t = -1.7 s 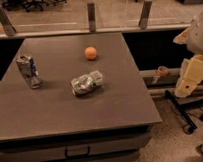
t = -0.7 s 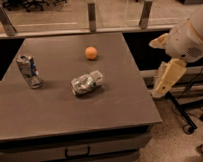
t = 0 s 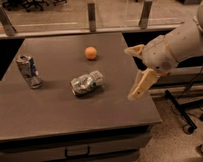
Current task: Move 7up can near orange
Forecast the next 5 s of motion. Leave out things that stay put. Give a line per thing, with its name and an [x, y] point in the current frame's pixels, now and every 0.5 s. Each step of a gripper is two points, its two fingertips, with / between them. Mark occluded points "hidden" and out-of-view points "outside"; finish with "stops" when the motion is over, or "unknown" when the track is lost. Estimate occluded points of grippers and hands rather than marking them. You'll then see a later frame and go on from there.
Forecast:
dented silver-green 7up can: [87, 83] [87, 83] [87, 83] [87, 83] [86, 83] [86, 82] [84, 81] [81, 79] stops
robot gripper with yellow fingers: [125, 51]/[130, 99] [118, 52]/[124, 97] [112, 54]/[118, 95] [106, 56]/[112, 93] [101, 61]/[107, 91] [96, 66]/[102, 89] [94, 71]/[98, 83] [93, 74]/[97, 82] [92, 66]/[103, 87] [87, 55]/[107, 87] [76, 47]/[103, 81]

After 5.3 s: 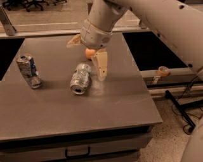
dented silver-green 7up can: [81, 79] [82, 79] [81, 79] [81, 79] [81, 79] [83, 76] [87, 66] [102, 53] [112, 48] [111, 51] [111, 56]
robot gripper with yellow fingers: [67, 46]/[101, 80] [67, 50]/[109, 76] [68, 55]/[116, 73] [64, 62]/[113, 77] [64, 73]/[103, 83] [73, 76]/[94, 83] [78, 66]/[96, 73] [95, 50]/[109, 61] [107, 44]/[115, 58] [108, 46]/[113, 61] [109, 51]/[112, 65]

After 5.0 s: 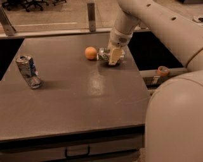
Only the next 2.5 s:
robot gripper with yellow fingers: [109, 51]/[112, 65] [109, 52]/[111, 66] [109, 52]/[112, 66] [114, 45]/[117, 66] [119, 37]/[122, 65] [123, 32]/[126, 65]

